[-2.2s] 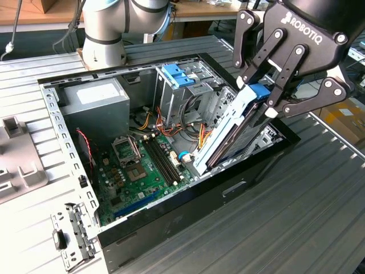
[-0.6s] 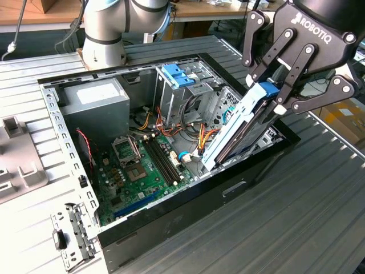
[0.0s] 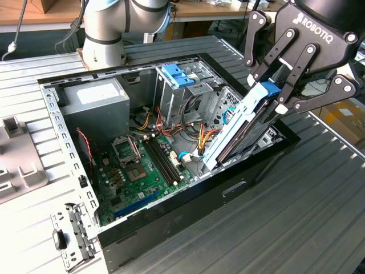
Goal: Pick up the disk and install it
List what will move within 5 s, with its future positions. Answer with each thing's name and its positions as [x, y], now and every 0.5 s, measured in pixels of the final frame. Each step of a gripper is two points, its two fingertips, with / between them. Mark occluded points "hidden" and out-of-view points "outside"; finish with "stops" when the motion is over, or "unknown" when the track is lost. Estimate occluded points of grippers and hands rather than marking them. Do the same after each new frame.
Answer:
hard disk in blue caddy: [249, 122] [252, 121] [254, 120] [258, 116] [262, 113] [265, 109] [269, 106] [271, 105] [273, 104] stops
gripper: [256, 104]/[270, 118] [258, 103]/[272, 117] [260, 103]/[274, 116] [263, 102]/[277, 115] [266, 101]/[279, 114] [268, 100]/[282, 113] [275, 92]/[288, 104] [282, 87]/[294, 99] stops

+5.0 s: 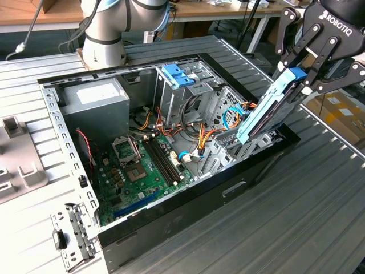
hard disk in blue caddy: [275, 103] [276, 103] [278, 102] [279, 102] [280, 102] [282, 101] [283, 101] [285, 101] [286, 100] [287, 99] [286, 97]
gripper: [283, 86]/[296, 98] [285, 85]/[297, 97] [287, 85]/[299, 97] [288, 85]/[300, 96] [290, 84]/[302, 96] [291, 84]/[303, 95] [293, 83]/[305, 95] [295, 83]/[307, 94] [297, 82]/[308, 93] [298, 82]/[310, 93] [296, 79]/[308, 90]

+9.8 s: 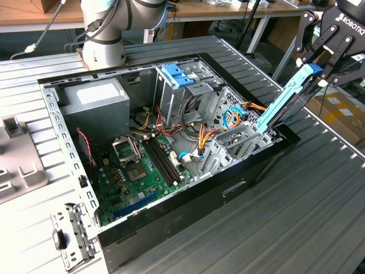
hard disk in blue caddy: [289, 96] [289, 97] [288, 98] [287, 98] [287, 98] [286, 99] [285, 100] [281, 101] [278, 102] [275, 103] [272, 104]
gripper: [300, 79]/[312, 89] [300, 79]/[311, 90] [299, 80]/[310, 90] [298, 81]/[310, 91] [298, 81]/[309, 92] [297, 82]/[308, 92] [296, 83]/[307, 93] [293, 84]/[304, 94] [288, 86]/[300, 96] [286, 86]/[297, 97] [282, 87]/[294, 98]

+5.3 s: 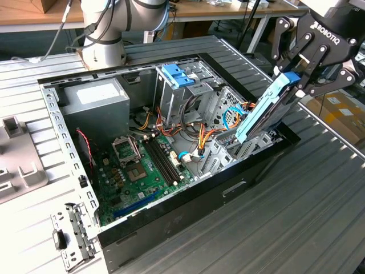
hard disk in blue caddy: [270, 104] [268, 105] [267, 106] [267, 106] [266, 106] [265, 106] [262, 104] [259, 104] [255, 104] [252, 105] [251, 106]
gripper: [280, 88]/[292, 99] [278, 89]/[289, 100] [277, 89]/[289, 100] [277, 89]/[288, 101] [276, 90]/[287, 101] [275, 90]/[286, 101] [273, 89]/[284, 101] [268, 86]/[279, 97] [264, 88]/[275, 99] [261, 89]/[272, 100] [260, 91]/[270, 101]

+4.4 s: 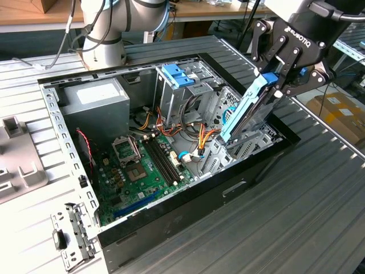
hard disk in blue caddy: [253, 105] [251, 106] [250, 107] [249, 109] [247, 111] [246, 113] [246, 114] [245, 116] [244, 117] [244, 118] [235, 137]
gripper: [262, 89]/[272, 100] [260, 90]/[270, 101] [259, 92]/[269, 103] [257, 94]/[268, 105] [256, 97]/[266, 107] [254, 99]/[264, 110] [253, 101]/[263, 112] [252, 103]/[262, 114] [251, 105]/[261, 116] stops

